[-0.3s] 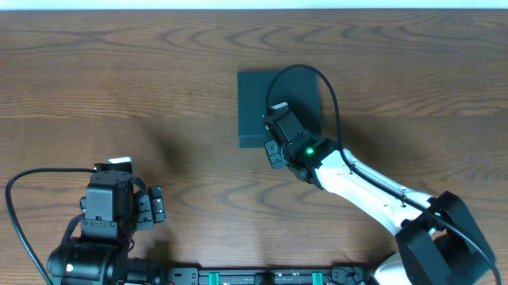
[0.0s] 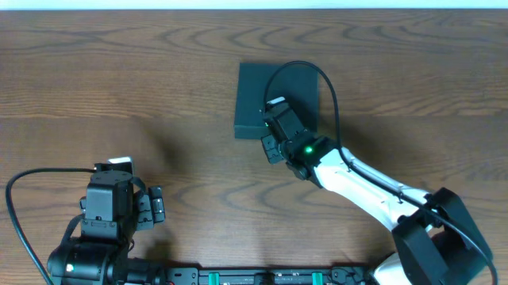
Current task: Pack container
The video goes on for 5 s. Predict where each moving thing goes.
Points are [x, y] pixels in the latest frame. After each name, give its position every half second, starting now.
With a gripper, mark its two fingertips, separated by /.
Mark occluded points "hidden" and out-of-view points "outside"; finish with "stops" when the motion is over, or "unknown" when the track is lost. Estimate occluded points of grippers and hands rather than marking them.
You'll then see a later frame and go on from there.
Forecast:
robot's right gripper: [277, 136]/[277, 136] [309, 113]/[309, 113] [324, 85]/[324, 85] [319, 77]/[319, 77] [313, 77]/[313, 77] [314, 75]/[314, 75] [361, 50]/[361, 50] [346, 124]/[389, 116] [357, 141]/[400, 132] [358, 146]/[403, 136] [350, 158]/[391, 153]

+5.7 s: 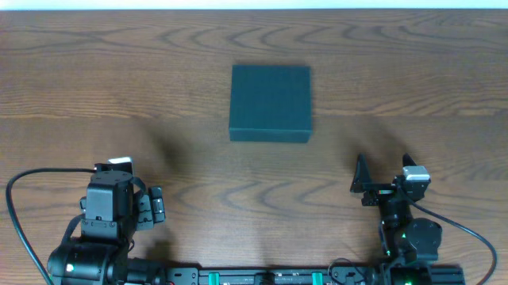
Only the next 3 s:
robot's left gripper: [105, 192]/[151, 192] [100, 170]/[148, 168] [69, 131]/[126, 121] [72, 158]/[125, 144] [106, 161]/[150, 155] [111, 162]/[154, 156] [111, 162]/[154, 156]

